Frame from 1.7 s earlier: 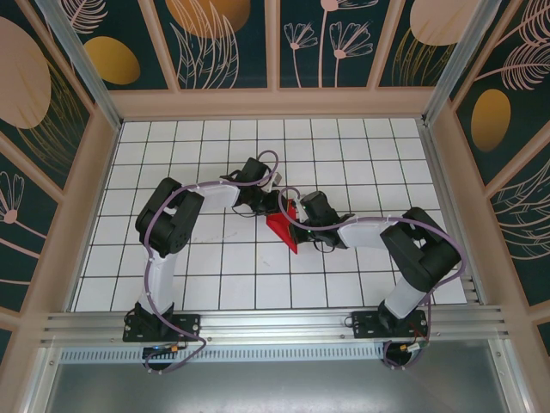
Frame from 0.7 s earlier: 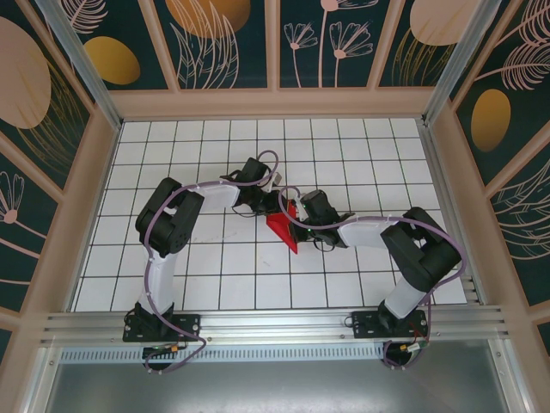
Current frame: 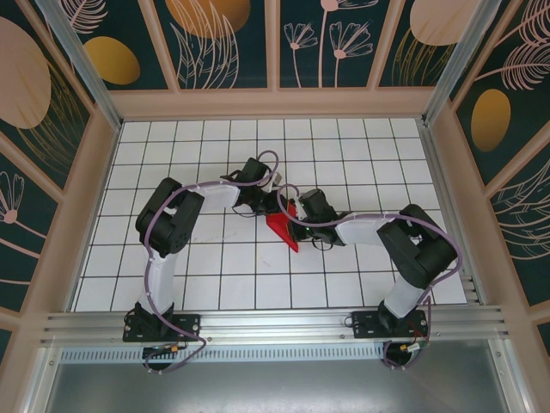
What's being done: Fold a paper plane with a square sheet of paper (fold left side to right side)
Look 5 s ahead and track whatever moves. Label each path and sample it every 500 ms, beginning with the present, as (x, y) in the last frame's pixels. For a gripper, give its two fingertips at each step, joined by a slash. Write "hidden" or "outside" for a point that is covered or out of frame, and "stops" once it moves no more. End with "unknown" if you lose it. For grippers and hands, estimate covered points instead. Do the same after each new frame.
robot's left gripper: (283, 211)/(287, 210) (283, 211)/(287, 210) (281, 208)/(289, 207) (267, 202)/(272, 202) (278, 220)/(282, 219) (275, 224)/(279, 223) stops
robot's right gripper: (291, 228)/(291, 227) (293, 229)/(293, 229) (291, 228)/(292, 228) (290, 227)/(290, 227) (289, 227)/(290, 227) (289, 226)/(289, 226) (287, 226)/(292, 225) (282, 229)/(290, 228) (278, 245)/(286, 243) (280, 246)/(288, 245) (285, 246)/(289, 246)

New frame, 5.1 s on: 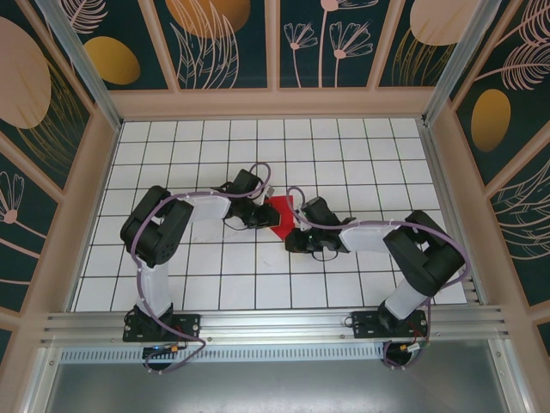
robot's left gripper: (275, 224)/(279, 223) (275, 210)/(280, 210) (287, 231)/(290, 230) (284, 234)/(288, 233) (278, 226)/(281, 226) (263, 213)/(267, 212) (273, 212)/(276, 212) (276, 225)/(279, 225) stops
robot's right gripper: (287, 246)/(290, 246) (288, 246)/(289, 246) (288, 246)/(289, 246) (288, 246)/(289, 246) (288, 246)/(289, 246) (288, 246)/(288, 246) (288, 245)/(289, 246) (288, 246)/(289, 246) (302, 254)/(302, 254) (289, 235)/(289, 235) (291, 240)/(291, 240)

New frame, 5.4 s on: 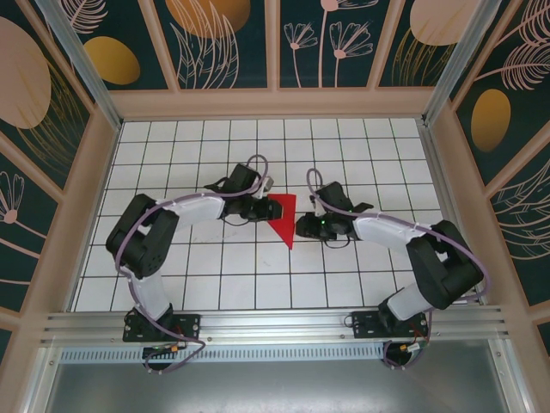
robot's left gripper: (274, 216)/(281, 215) (260, 215)/(272, 213) (259, 220)/(273, 217) (269, 217)/(277, 215) (276, 214)/(277, 213) (273, 216)/(275, 216) (273, 217)/(275, 216) (273, 215)/(276, 214) (266, 207)/(278, 202) (257, 212)/(267, 208) (270, 221)/(279, 217)
robot's right gripper: (298, 231)/(307, 233) (291, 219)/(302, 220) (295, 220)/(295, 220) (296, 220)/(296, 220) (295, 212)/(309, 210) (279, 237)/(295, 232) (279, 237)/(292, 233) (283, 236)/(289, 234) (286, 236)/(287, 236) stops

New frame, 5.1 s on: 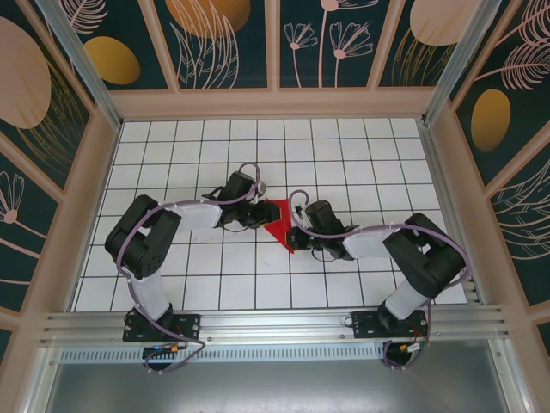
robot's right gripper: (287, 237)/(288, 237) (287, 238)/(288, 238) (288, 237)/(289, 237) (285, 237)/(289, 237) (289, 226)/(297, 227) (286, 224)/(291, 225) (289, 226)/(289, 226) stops

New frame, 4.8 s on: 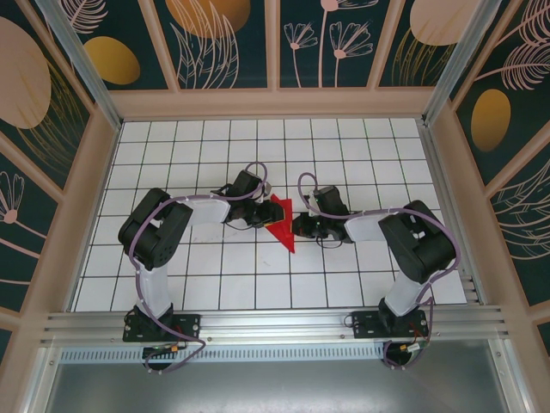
robot's left gripper: (275, 221)/(283, 218) (276, 212)/(282, 210) (282, 211)/(287, 209) stops
robot's right gripper: (292, 228)/(293, 228) (292, 228)/(293, 228) (292, 228)/(293, 228) (292, 228)/(293, 228) (294, 223)/(301, 224) (284, 236)/(289, 236) (286, 241)/(290, 241) (287, 243)/(290, 243) (288, 243)/(291, 244) (292, 247)/(295, 247) (296, 251)/(298, 251)

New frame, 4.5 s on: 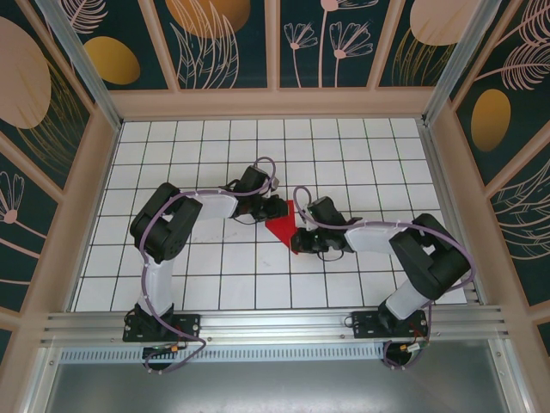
robot's left gripper: (283, 214)/(287, 213) (283, 215)/(287, 213) (283, 215)/(287, 213) (283, 214)/(287, 213) (282, 213)/(287, 211) (268, 190)/(272, 188) (259, 186)/(263, 185) (288, 225)/(292, 224) (290, 227)/(294, 226) (288, 223)/(292, 222) (273, 190)/(278, 189)

